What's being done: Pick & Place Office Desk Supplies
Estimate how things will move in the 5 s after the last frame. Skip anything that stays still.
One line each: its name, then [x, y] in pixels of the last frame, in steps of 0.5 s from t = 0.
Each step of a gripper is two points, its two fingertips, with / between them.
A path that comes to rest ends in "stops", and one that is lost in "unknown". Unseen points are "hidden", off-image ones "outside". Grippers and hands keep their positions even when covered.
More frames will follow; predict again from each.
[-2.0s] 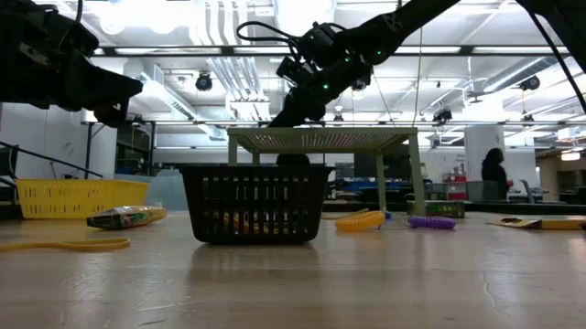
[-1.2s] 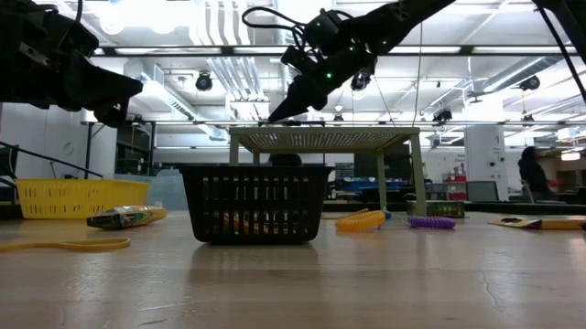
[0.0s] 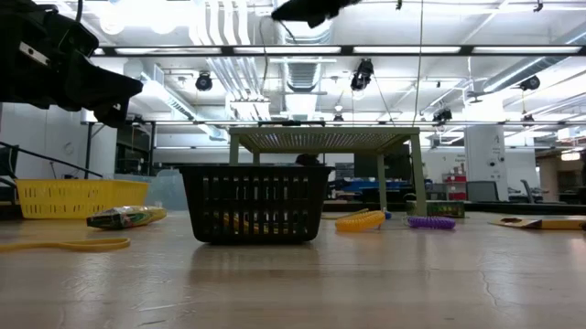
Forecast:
yellow rubber band: [274, 66] [277, 27] [278, 77] [279, 127] [287, 178] [276, 203] [266, 205] [261, 208] [261, 222] stops
robot's right gripper: [272, 15]/[272, 15] outside outside [266, 65]/[266, 65] [273, 164]/[273, 164] [274, 201]/[274, 201] [268, 187]/[268, 187] [261, 181]/[260, 182] [256, 177]/[253, 178] [253, 171]/[251, 171] [259, 128]/[260, 128]

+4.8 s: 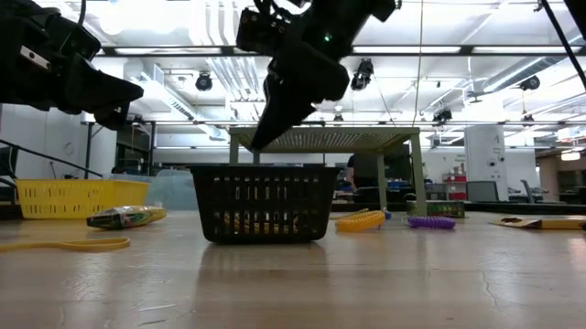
robot's right gripper: [254, 146]/[254, 145] [286, 111]/[287, 108] [332, 121]/[333, 115] [364, 147]/[364, 133] [365, 143]/[363, 128] [359, 154]/[357, 141] [352, 186]/[352, 171] [349, 196]/[350, 185] [348, 191]/[350, 181] [351, 199]/[352, 191] [348, 198]/[350, 190]

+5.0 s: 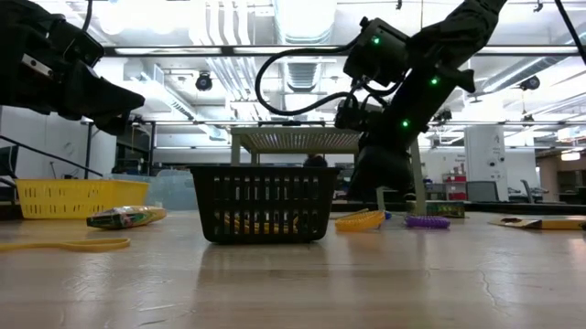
robot's right gripper: [348, 198]/[350, 190] [348, 201]/[350, 194] [350, 200]/[353, 193] [344, 197]/[349, 191] [334, 204]/[339, 198] [335, 210]/[339, 203] [340, 218]/[343, 210] [339, 223]/[341, 219] [339, 221]/[339, 221] [335, 200]/[335, 200] [339, 206]/[339, 206]

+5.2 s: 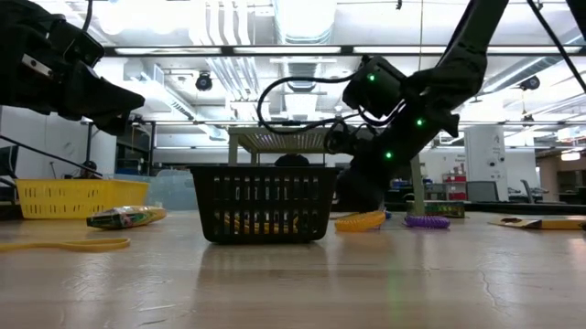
robot's right gripper: [336, 210]/[336, 210] [337, 221]/[337, 221] [335, 224]/[335, 224] [342, 195]/[342, 195] [342, 194]/[342, 194] [344, 199]/[349, 195] [347, 185]/[356, 183] [350, 195]/[359, 194] [342, 197]/[352, 197] [347, 216]/[357, 215] [351, 216]/[354, 215]

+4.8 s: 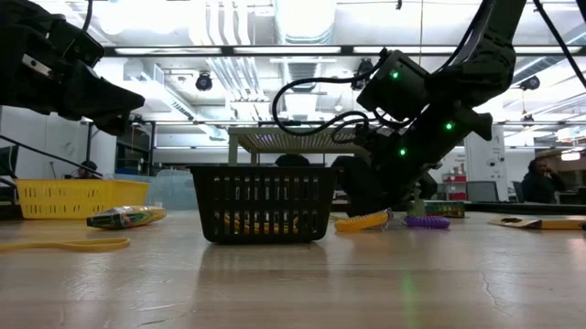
yellow rubber band: [330, 218] [330, 218] [325, 209] [318, 168] [311, 126] [300, 91] [290, 117] [270, 163] [260, 195] [260, 205] [258, 204]
robot's left gripper: [143, 103]/[141, 102] [143, 103]/[141, 102] [143, 103]/[141, 102] [143, 103]/[141, 102] [143, 103]/[141, 102] [143, 103]/[141, 102] [143, 103]/[141, 102] [143, 109]/[141, 108] [143, 112]/[141, 111] stops
robot's right gripper: [349, 216]/[356, 215] [351, 215]/[351, 215] [348, 196]/[348, 196] [343, 150]/[343, 150] [341, 91]/[341, 91] [317, 25]/[317, 25] [300, 57]/[300, 57] [279, 112]/[279, 112] [275, 159]/[275, 159] [279, 186]/[278, 186] [280, 186]/[277, 189]

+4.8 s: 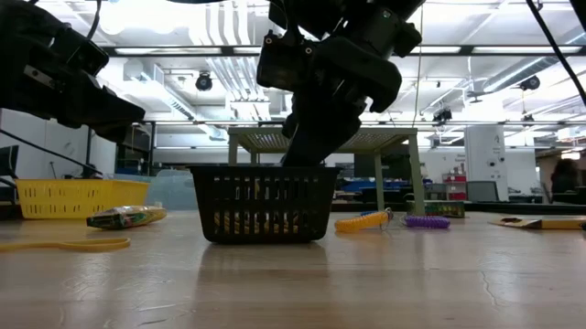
yellow rubber band: [259, 206] [256, 201] [254, 201] [256, 220] stops
robot's right gripper: [279, 186]/[278, 188] [278, 183]/[276, 187] [266, 150]/[266, 158] [268, 153]/[267, 160] [229, 65]/[230, 75] [333, 28]/[326, 44] [389, 36]/[386, 52] [529, 64]/[533, 83] outside outside outside

